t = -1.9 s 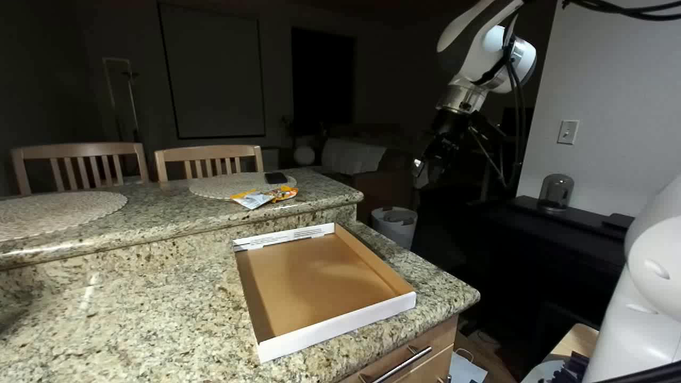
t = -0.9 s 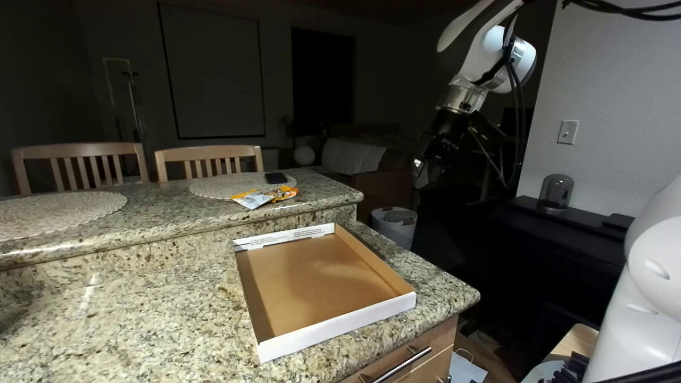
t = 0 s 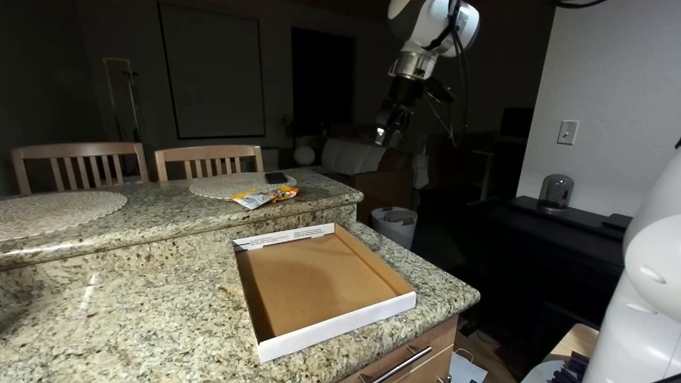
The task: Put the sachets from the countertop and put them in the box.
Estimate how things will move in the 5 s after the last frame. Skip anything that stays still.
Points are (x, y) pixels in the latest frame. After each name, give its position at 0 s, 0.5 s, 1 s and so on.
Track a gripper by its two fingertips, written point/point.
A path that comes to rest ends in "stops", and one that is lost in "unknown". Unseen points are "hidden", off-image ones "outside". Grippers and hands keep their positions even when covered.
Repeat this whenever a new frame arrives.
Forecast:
gripper: (394, 148)/(380, 146) (357, 143)/(344, 141) (350, 146)/(336, 145) (313, 162)/(295, 160) (313, 171)/(291, 168) (312, 176)/(290, 172) (307, 181)/(285, 179) (306, 186)/(285, 185) (301, 187)/(280, 186) (302, 190)/(284, 190) (297, 195)/(290, 195)

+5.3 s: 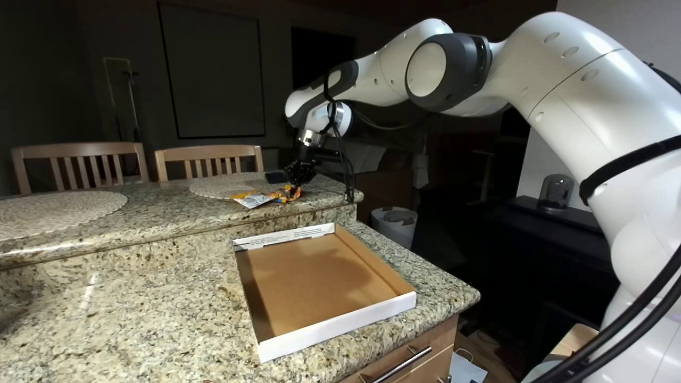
orange candy sachet: (284, 195) (309, 215) (333, 235) (345, 259) stops
gripper: (295, 195)/(293, 195) (316, 202)/(315, 202) (338, 218)/(334, 217) (356, 224)/(344, 225) (335, 195)/(318, 198) (306, 172)/(289, 176) (303, 162)/(290, 167) (294, 175)/(281, 177) (291, 189)/(279, 193) (285, 191)/(271, 194) (282, 190)/(265, 193)

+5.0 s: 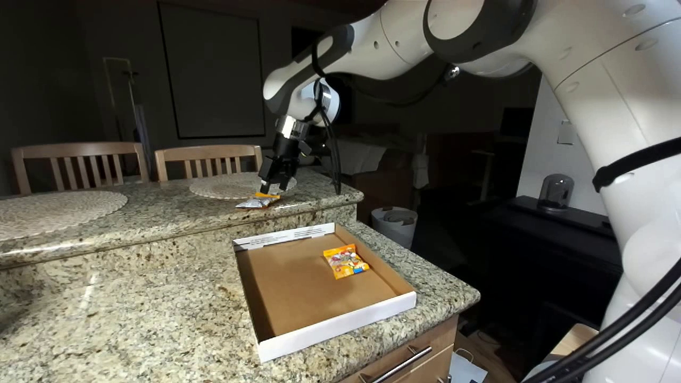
orange and white sachet: (259, 200) (259, 200) (259, 200) (259, 200) (259, 200) (260, 200) (268, 216) (278, 256) stops
gripper: (282, 190)/(265, 193) (281, 187)/(263, 190) (281, 191)/(263, 193) (265, 194)/(246, 197) (260, 197)/(240, 201) (261, 198)/(240, 203) (277, 196)/(254, 200) (300, 197)/(276, 202) (335, 190)/(309, 197) (362, 184)/(335, 193) (372, 176)/(346, 183)

